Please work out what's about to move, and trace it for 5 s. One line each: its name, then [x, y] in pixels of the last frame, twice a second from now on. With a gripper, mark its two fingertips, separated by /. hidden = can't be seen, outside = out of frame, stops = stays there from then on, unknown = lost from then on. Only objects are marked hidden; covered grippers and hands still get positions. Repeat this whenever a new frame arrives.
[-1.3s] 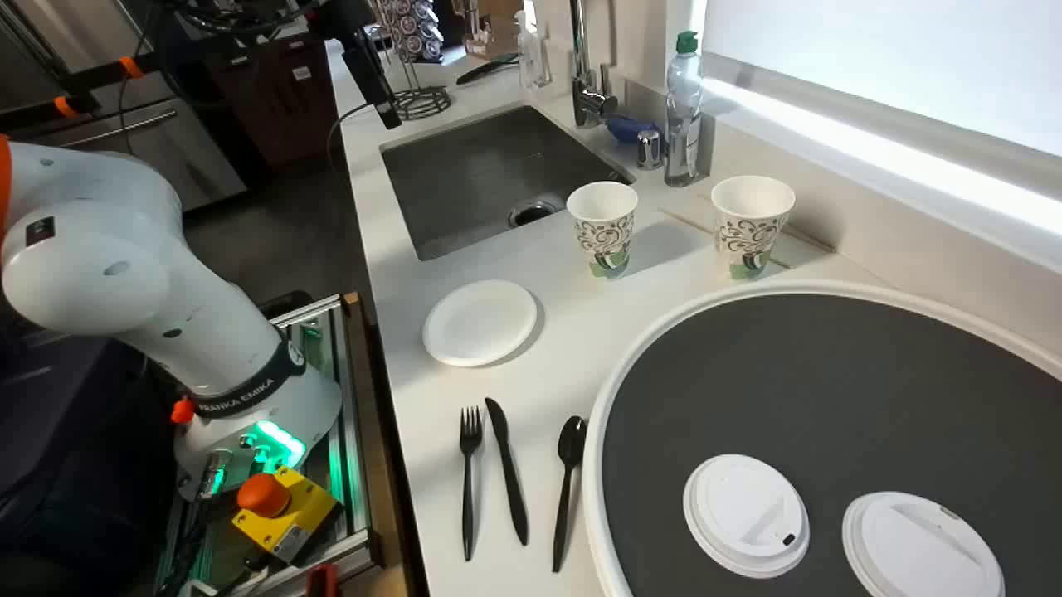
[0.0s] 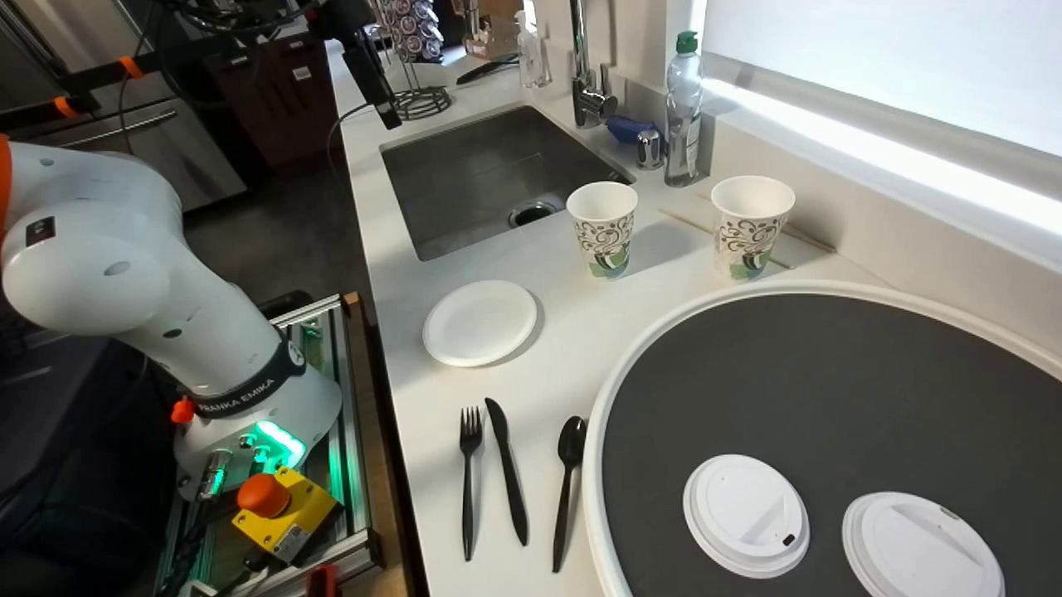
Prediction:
gripper: [398, 127]/[392, 106] [398, 127]/[392, 106] [417, 130]/[414, 111] [463, 139]/[459, 118] [501, 155]/[496, 134] [529, 169]/[524, 146] [533, 172]/[527, 150] [555, 182]/[551, 161] [568, 200]/[564, 182] [574, 201]/[571, 186] [580, 199]/[574, 178]

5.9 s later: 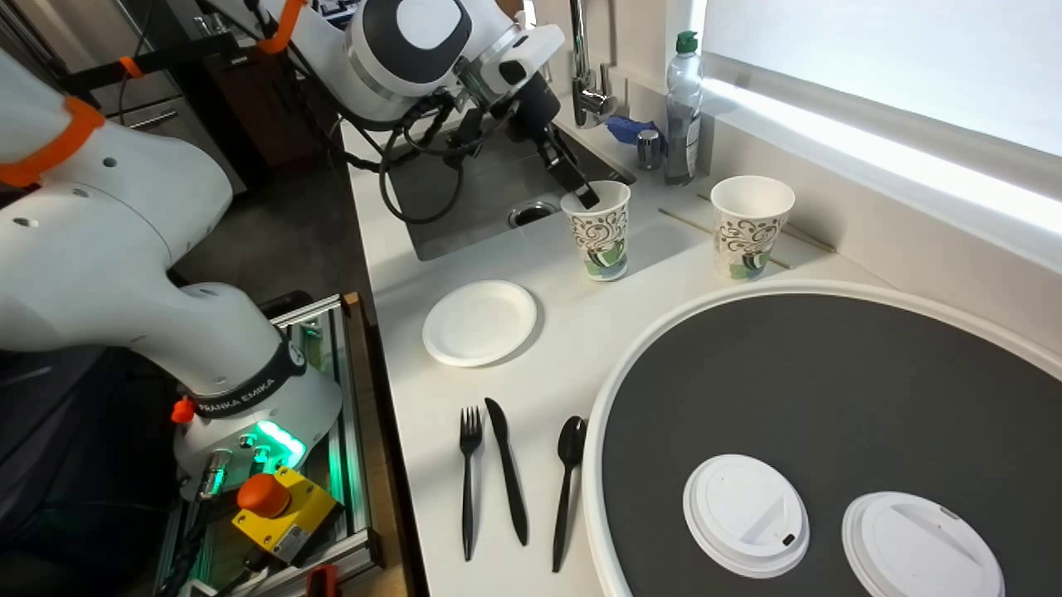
patterned paper cup: [599, 229] [590, 206] [556, 169] [521, 142] [499, 136] [487, 137] [484, 133] [475, 128] [465, 121] [463, 124] [465, 134]
gripper: [594, 206]/[592, 200] [591, 183]/[590, 183] [553, 149]/[553, 148] [514, 116]/[513, 116] [488, 115]/[488, 114] [480, 119]/[480, 118] [479, 118]/[478, 117] [453, 105]/[452, 105] [443, 102]/[442, 102] [451, 116]/[450, 116] [455, 122]/[454, 122]

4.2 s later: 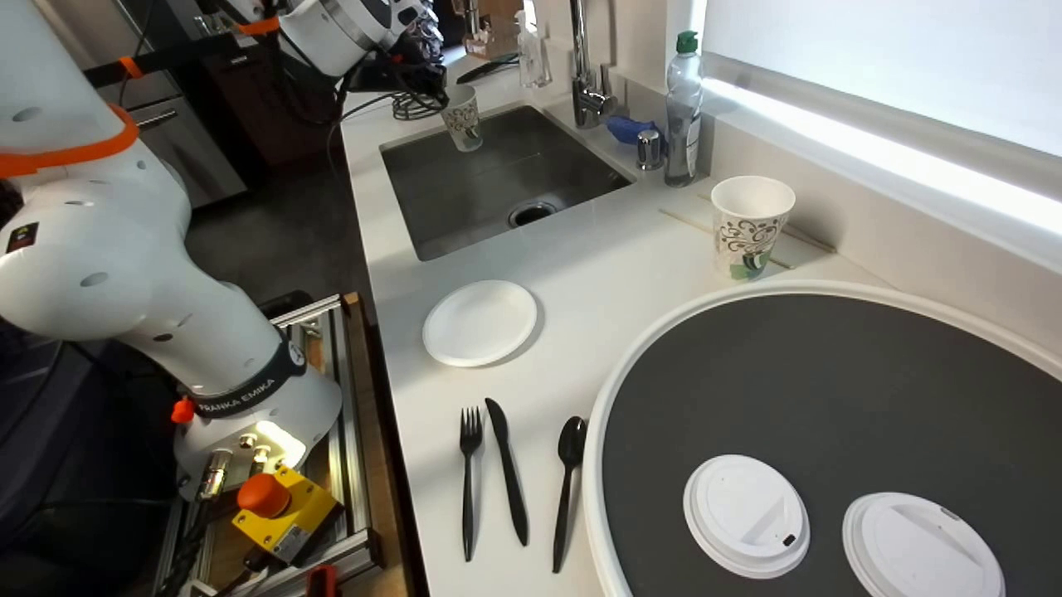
patterned paper cup: [461, 118] [463, 128] [465, 138] [466, 149] [471, 159] [481, 166] [491, 169] [499, 172] [504, 172] stops
gripper: [446, 103]/[445, 103] [455, 125]/[454, 125] [454, 124]/[453, 124] [451, 137]/[450, 137] [456, 148]/[455, 148] [467, 155]/[466, 155] [477, 159]/[476, 159] [485, 161]/[483, 161] [490, 162]/[489, 162] stops

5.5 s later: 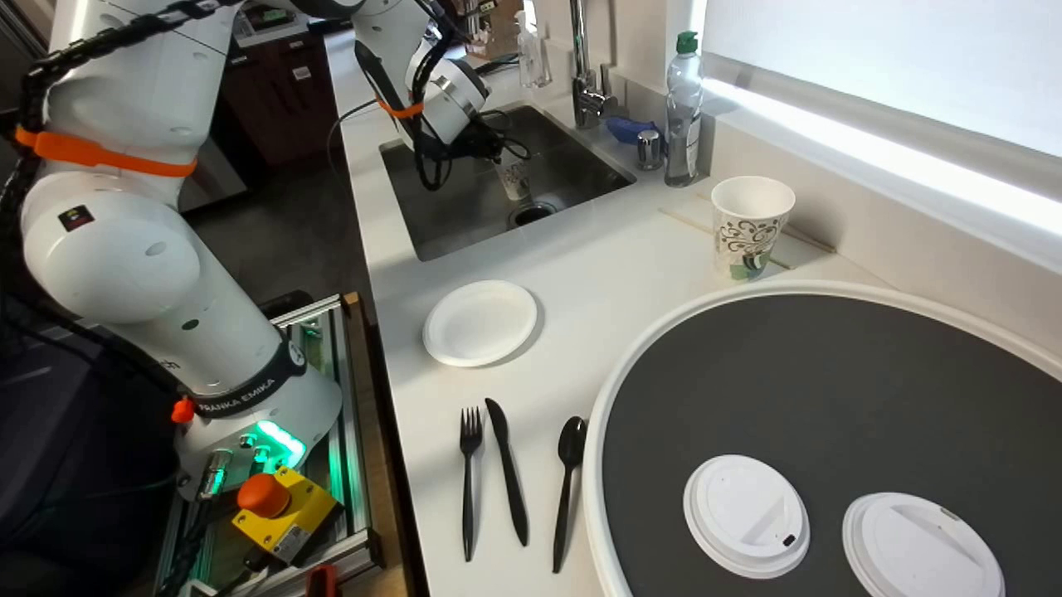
gripper: [498, 162]/[497, 162] [499, 162]/[498, 162] [501, 163]/[496, 164] [512, 157]/[490, 162] [517, 137]/[488, 145] [511, 138]/[481, 144] [507, 143]/[478, 143] [507, 145]/[479, 144] [532, 147]/[510, 149] [564, 142]/[552, 146] [568, 142]/[560, 142]

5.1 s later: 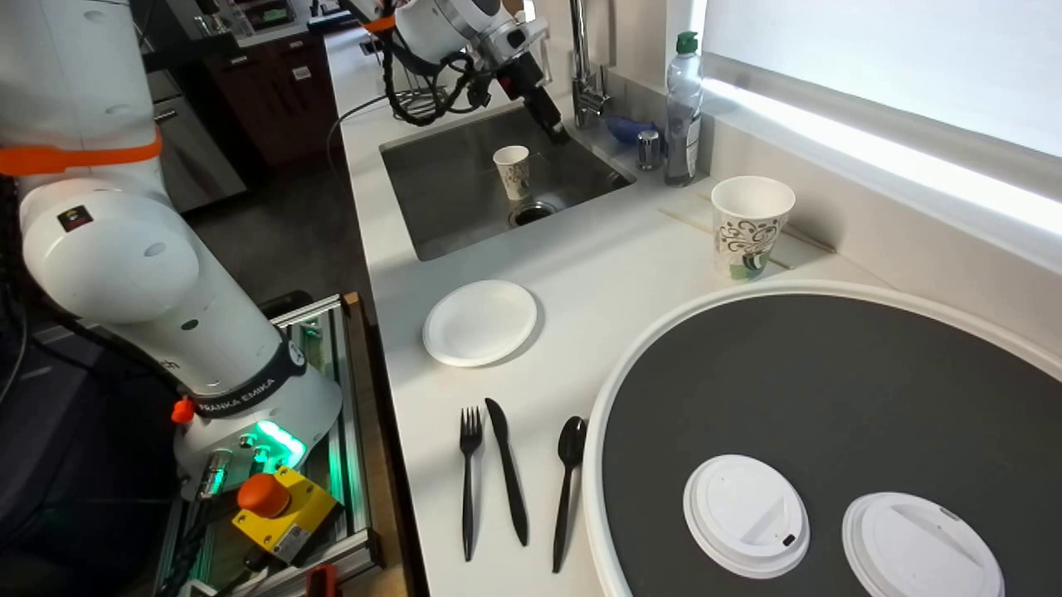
gripper: [568, 142]/[560, 142] [577, 130]/[571, 128] [591, 125]/[585, 116] [597, 114]/[590, 100] [599, 107]/[591, 90] [600, 104]/[592, 85] [604, 102]/[595, 81] [606, 99]/[599, 76] [618, 93]/[611, 70] stops

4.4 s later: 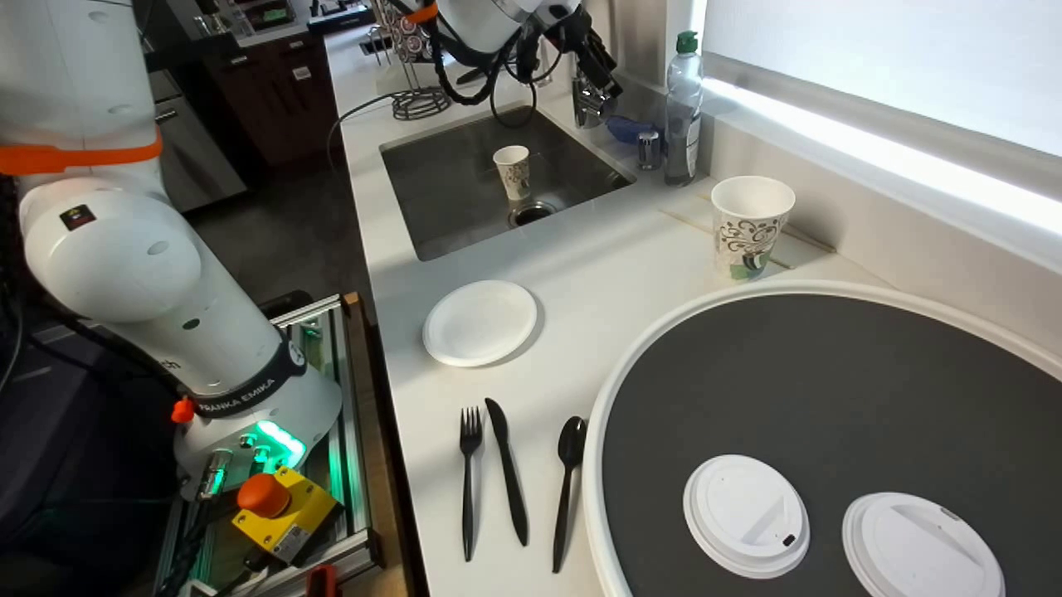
gripper: [620, 93]/[613, 70] [620, 92]/[614, 70] [620, 95]/[614, 73] [621, 98]/[616, 78] [620, 97]/[616, 79] [612, 91]/[608, 75] [606, 94]/[597, 82] [578, 123]/[562, 107] [568, 130]/[551, 113] [554, 137]/[536, 118] [538, 150]/[519, 132]

